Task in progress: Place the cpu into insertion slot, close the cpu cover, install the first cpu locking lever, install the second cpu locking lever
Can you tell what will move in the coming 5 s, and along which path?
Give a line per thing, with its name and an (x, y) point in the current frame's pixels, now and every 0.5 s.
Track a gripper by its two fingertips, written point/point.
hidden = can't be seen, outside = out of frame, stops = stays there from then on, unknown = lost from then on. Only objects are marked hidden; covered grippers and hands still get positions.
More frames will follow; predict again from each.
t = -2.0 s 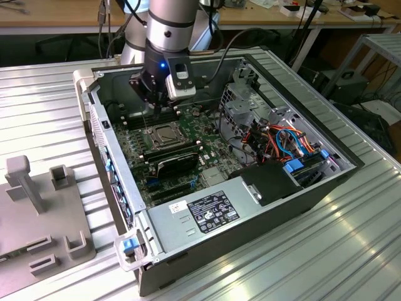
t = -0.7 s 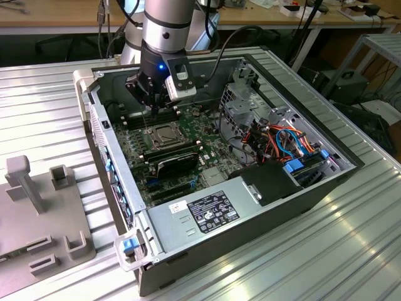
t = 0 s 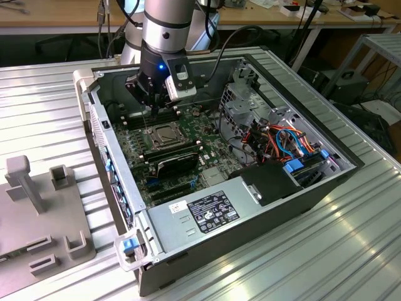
gripper: (155, 118)/(154, 117) (155, 118)/(154, 118) (153, 118)/(153, 118) (151, 119)/(151, 119) (149, 119)/(149, 119) (148, 120)/(148, 120) (145, 120)/(145, 120) (145, 119)/(144, 119) (139, 119)/(139, 119) (137, 115)/(137, 115) (138, 115)/(138, 115)

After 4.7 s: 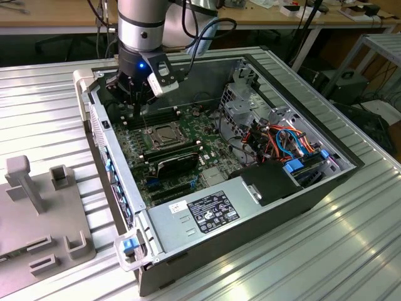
metal cpu locking lever: (144, 121) (146, 121) (147, 122) (150, 122) (154, 123) (154, 123) (154, 123) stops
gripper: (137, 115)/(137, 115) (139, 115)/(139, 115) (145, 114)/(145, 114) (154, 113)/(154, 113) (159, 113)/(159, 113) (161, 114)/(161, 114) (160, 112)/(160, 112) (163, 112)/(162, 112) (165, 113)/(165, 113) (167, 115)/(166, 115) (168, 116)/(167, 116)

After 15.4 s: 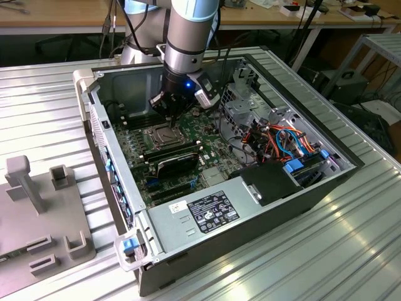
gripper: (172, 124)/(172, 124) (172, 124)/(172, 124) (172, 124)/(172, 124) (173, 120)/(173, 120) (175, 122)/(175, 122) (177, 125)/(177, 125) (180, 128)/(180, 128) (185, 130)/(184, 130) (185, 133)/(185, 133) (183, 134)/(183, 134) (184, 137)/(184, 137)

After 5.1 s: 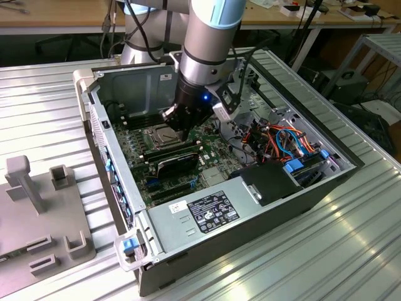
gripper: (183, 137)/(183, 137) (179, 138)/(179, 139) (175, 140)/(175, 140) (171, 142)/(171, 142) (168, 145)/(168, 145) (163, 147)/(163, 147) (159, 147)/(159, 147) (158, 147)/(158, 147) stops

